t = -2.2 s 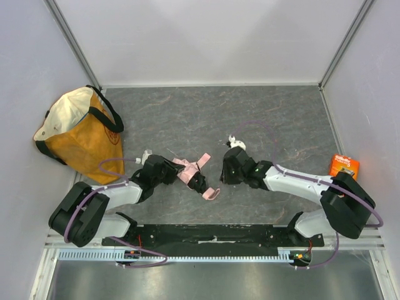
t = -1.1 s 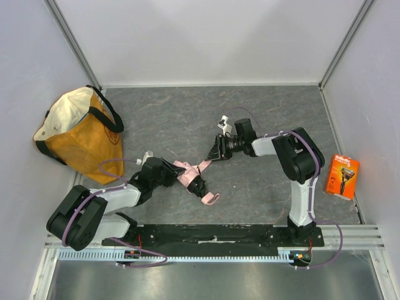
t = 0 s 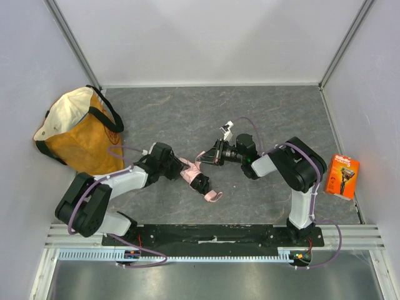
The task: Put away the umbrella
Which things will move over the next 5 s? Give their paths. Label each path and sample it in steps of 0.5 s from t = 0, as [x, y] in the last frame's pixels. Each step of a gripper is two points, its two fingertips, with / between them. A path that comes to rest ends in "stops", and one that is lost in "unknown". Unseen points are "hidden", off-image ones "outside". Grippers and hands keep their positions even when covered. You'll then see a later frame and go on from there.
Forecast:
pink folded umbrella: [195, 178] [201, 179] [202, 183] [202, 185] [202, 186] [202, 184] [203, 183] [203, 184] [200, 180] [197, 178] [197, 180]
robot's left gripper: [184, 173]/[188, 169] [192, 174]/[195, 169] [195, 181]/[199, 177] [195, 182]/[199, 177] [195, 182]/[200, 177] [195, 182]/[200, 177] [195, 182]/[200, 177] [196, 182]/[200, 177] [193, 179]/[197, 174] [177, 186]/[186, 171] [176, 182]/[184, 167]
robot's right gripper: [198, 158]/[198, 158] [196, 163]/[196, 163] [192, 180]/[192, 180] [190, 183]/[190, 183] [187, 196]/[188, 196] [189, 176]/[203, 166] [190, 191]/[202, 176] [200, 184]/[205, 177] [200, 180]/[201, 179] [192, 177]/[194, 175] [190, 177]/[192, 175]

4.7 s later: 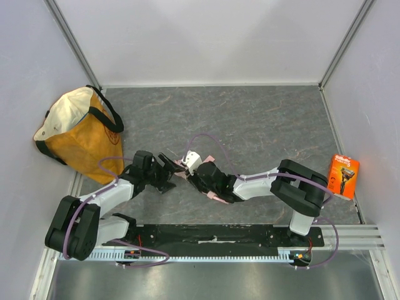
robot's left gripper: [175, 184]/[184, 169] [179, 177]/[188, 163] [184, 172]/[187, 168] [186, 174]/[190, 170] stops
robot's right gripper: [190, 177]/[192, 175] [190, 177]/[192, 175] [190, 177]/[192, 174] [190, 182]/[197, 175] [213, 162]/[225, 158] [216, 161]/[224, 160] [210, 168]/[216, 167] [205, 170]/[211, 174] [203, 159]/[208, 166] [203, 164]/[208, 172] [206, 165]/[211, 175]

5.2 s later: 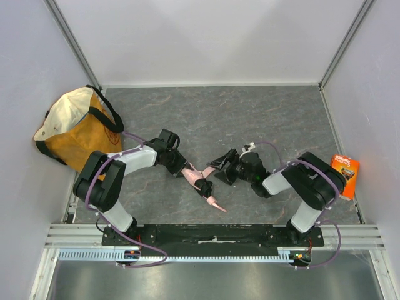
robot's right gripper: [208, 164]/[215, 174] [207, 161]/[213, 170] [202, 160]/[206, 168] [209, 164]/[213, 168] [211, 163]/[214, 165] [216, 162]/[216, 162] [214, 159]/[214, 159] [193, 171]/[193, 171] [185, 174]/[185, 174] [184, 177]/[184, 177] [185, 177]/[185, 177]

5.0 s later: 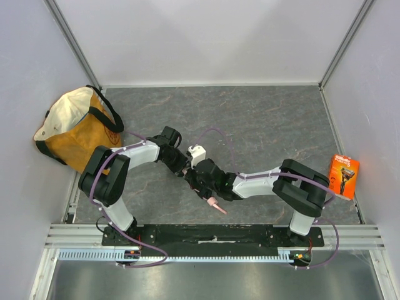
pink folded umbrella: [198, 183] [198, 184] [192, 181] [174, 149] [185, 158] [184, 166] [182, 174] [180, 159] [183, 159] [210, 156] [216, 160]
robot's left gripper: [189, 178]/[193, 173] [189, 178]/[193, 173] [183, 177]/[187, 173] [162, 131]/[168, 130] [186, 153]/[192, 156] [195, 160]/[201, 162] [186, 152]/[193, 153] [178, 147]/[185, 148] [173, 150]/[178, 152] [218, 141]/[220, 141] [222, 151]/[222, 150]
robot's right gripper: [185, 177]/[185, 177] [189, 190]/[190, 189] [197, 184]/[202, 181] [223, 169]/[230, 166] [229, 170]/[235, 168] [226, 175]/[234, 171] [229, 178]/[239, 175] [232, 180]/[242, 177] [235, 183]/[245, 179] [226, 186]/[239, 181] [221, 164]/[232, 163]

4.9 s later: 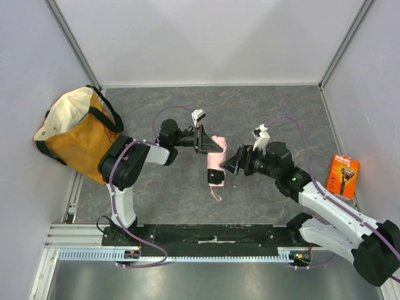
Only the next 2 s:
pink folded umbrella: [216, 161] [216, 159] [214, 159] [222, 143] [222, 120]
robot's left gripper: [222, 151]/[222, 150] [223, 149]/[222, 149] [218, 142]/[220, 143] [179, 137]/[191, 134] [183, 166]/[194, 168]
robot's right gripper: [221, 165]/[233, 163] [213, 164]/[217, 164] [213, 163]/[214, 163] [224, 151]/[226, 152] [223, 119]/[225, 120]

